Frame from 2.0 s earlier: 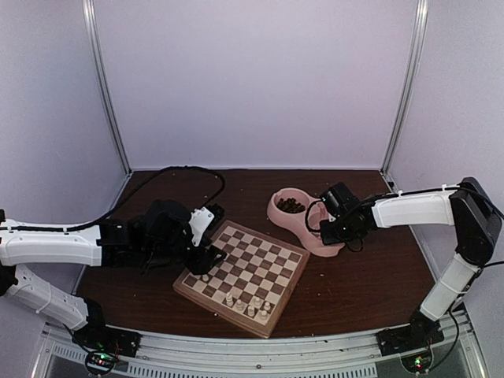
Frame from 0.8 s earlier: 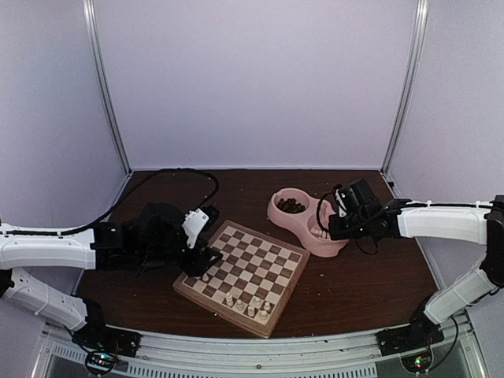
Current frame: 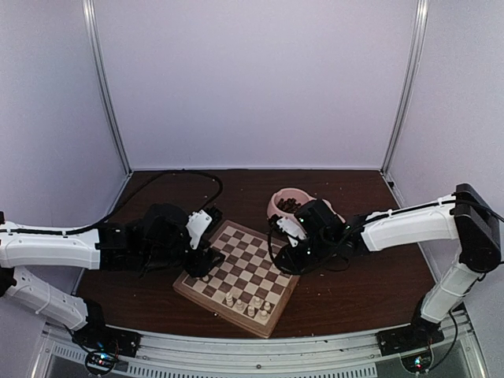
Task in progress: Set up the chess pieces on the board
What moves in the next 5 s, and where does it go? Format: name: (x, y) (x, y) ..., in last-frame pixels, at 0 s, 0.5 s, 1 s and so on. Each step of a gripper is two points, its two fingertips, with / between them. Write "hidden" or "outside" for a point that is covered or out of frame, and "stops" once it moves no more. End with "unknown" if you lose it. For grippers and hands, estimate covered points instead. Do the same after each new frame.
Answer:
robot's left gripper: (210, 245)/(224, 257) (211, 246)/(225, 259) (213, 247)/(227, 260) (213, 247)/(227, 260) (213, 247)/(227, 260) (215, 251)/(228, 265) (225, 258)/(236, 273) (246, 261)/(257, 276) (249, 263)/(259, 275) (258, 270)/(268, 282) (260, 275)/(266, 283)
robot's right gripper: (276, 262)/(278, 260) (268, 269)/(274, 264) (270, 272)/(277, 265) (273, 274)/(278, 269) (267, 277)/(270, 274) (257, 282)/(261, 277) (261, 277)/(268, 268) (294, 243)/(305, 235) (326, 222)/(343, 216) stops

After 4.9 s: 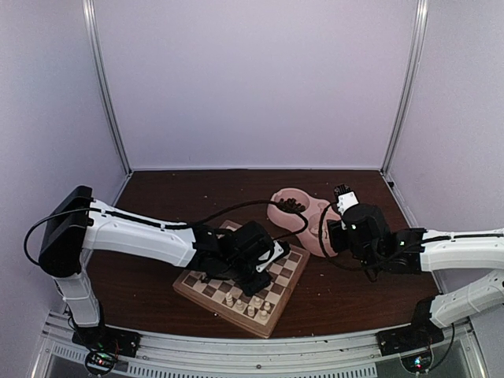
robot's left gripper: (260, 274)/(268, 285) (261, 277)/(265, 282) (262, 277)/(264, 281) (250, 267)/(256, 275) (260, 275)/(266, 284) (261, 276)/(267, 284) (260, 278)/(265, 285) (260, 280)/(263, 283) (250, 273)/(252, 276) (240, 277)/(242, 280) (243, 280)/(245, 283)
robot's right gripper: (328, 222)/(346, 216) (328, 223)/(345, 218) (328, 223)/(345, 218) (328, 223)/(345, 218) (327, 224)/(344, 219) (327, 224)/(344, 219) (327, 224)/(344, 219) (327, 224)/(344, 219) (333, 218)/(349, 215) (322, 219)/(338, 216) (315, 216)/(330, 215)

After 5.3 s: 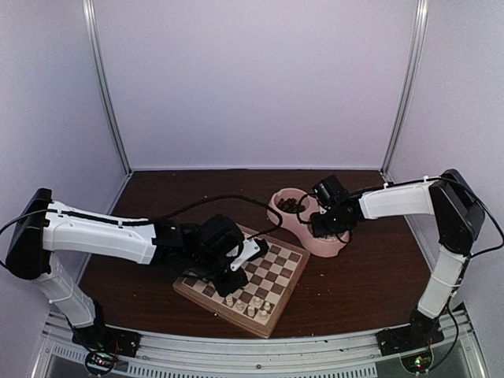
robot's left gripper: (244, 280)/(246, 283) (242, 286)/(244, 289) (244, 290)/(246, 293) (246, 293)/(247, 296) (246, 292)/(249, 296) (245, 290)/(249, 298) (242, 282)/(248, 292) (239, 278)/(246, 288) stops
robot's right gripper: (314, 228)/(328, 227) (316, 232)/(324, 231) (316, 232)/(323, 231) (318, 229)/(325, 228) (318, 227)/(326, 226) (318, 227)/(326, 226) (315, 225)/(322, 224) (312, 225)/(321, 224) (313, 225)/(320, 224) (311, 235)/(319, 233) (316, 229)/(321, 229)

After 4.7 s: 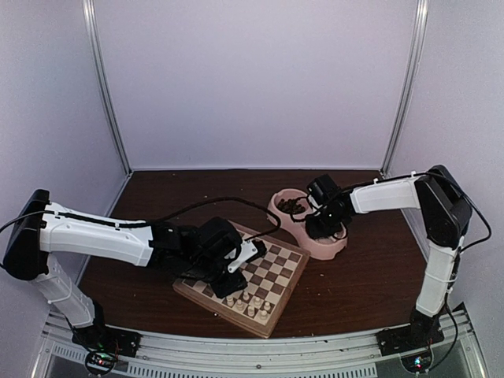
white rook: hidden (314, 228) (294, 227) (274, 253) (272, 298) stops
robot's left gripper: (239, 276)/(245, 287) (239, 276)/(245, 286) (237, 276)/(244, 287) (221, 262)/(230, 271) (224, 263)/(232, 272) (222, 258)/(231, 266) (221, 258)/(229, 267) stops
robot's right gripper: (311, 233)/(316, 233) (317, 224)/(321, 223) (311, 223)/(315, 222) (267, 243)/(270, 241) (264, 252)/(268, 249) (272, 266)/(277, 261) (281, 285)/(287, 273) (280, 295)/(283, 284) (279, 300)/(281, 290) (275, 303)/(276, 294) (273, 303)/(273, 297)

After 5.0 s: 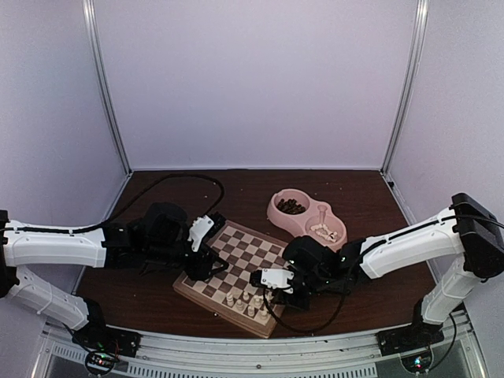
white rook: (269, 297) (265, 295) (265, 284) (260, 268) (255, 263) (249, 259) (243, 263) (241, 268) stops
robot's left gripper: (218, 256)/(227, 266) (218, 256)/(227, 266) (218, 256)/(227, 266) (220, 254)/(229, 262) (218, 252)/(228, 260) (216, 251)/(229, 261) (227, 263)/(234, 266) (231, 264)/(235, 267) stops
robot's right gripper: (272, 303)/(273, 297) (273, 300)/(273, 297) (277, 289)/(278, 286) (275, 277)/(276, 274) (261, 253)/(262, 250) (260, 260)/(261, 258) (252, 271)/(254, 268) (247, 277)/(248, 274) stops

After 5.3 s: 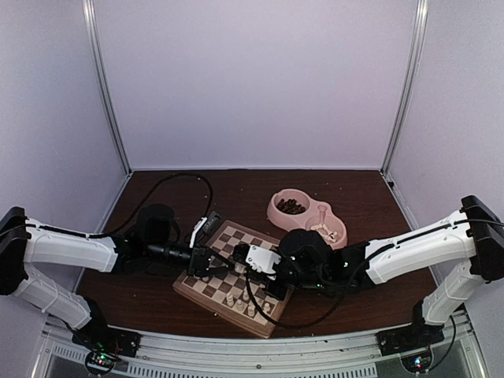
white rook: (237, 268) (223, 257) (202, 266) (193, 274) (190, 279) stops
robot's left gripper: (232, 266)/(233, 267) (219, 256)/(221, 258) (196, 267)/(198, 268) (183, 276)/(186, 278) (187, 279)/(190, 281) (182, 275)/(191, 280) (184, 276)/(189, 279) (186, 277)/(191, 281) (179, 263)/(192, 272) (178, 244)/(192, 254) (180, 221)/(196, 229)
robot's right gripper: (246, 275)/(247, 272) (249, 274)/(250, 271) (254, 266)/(256, 263) (256, 266)/(258, 263) (258, 264)/(259, 261) (258, 264)/(259, 261) (258, 264)/(259, 261) (258, 264)/(259, 261) (257, 264)/(259, 261) (254, 269)/(256, 266) (263, 256)/(264, 253)

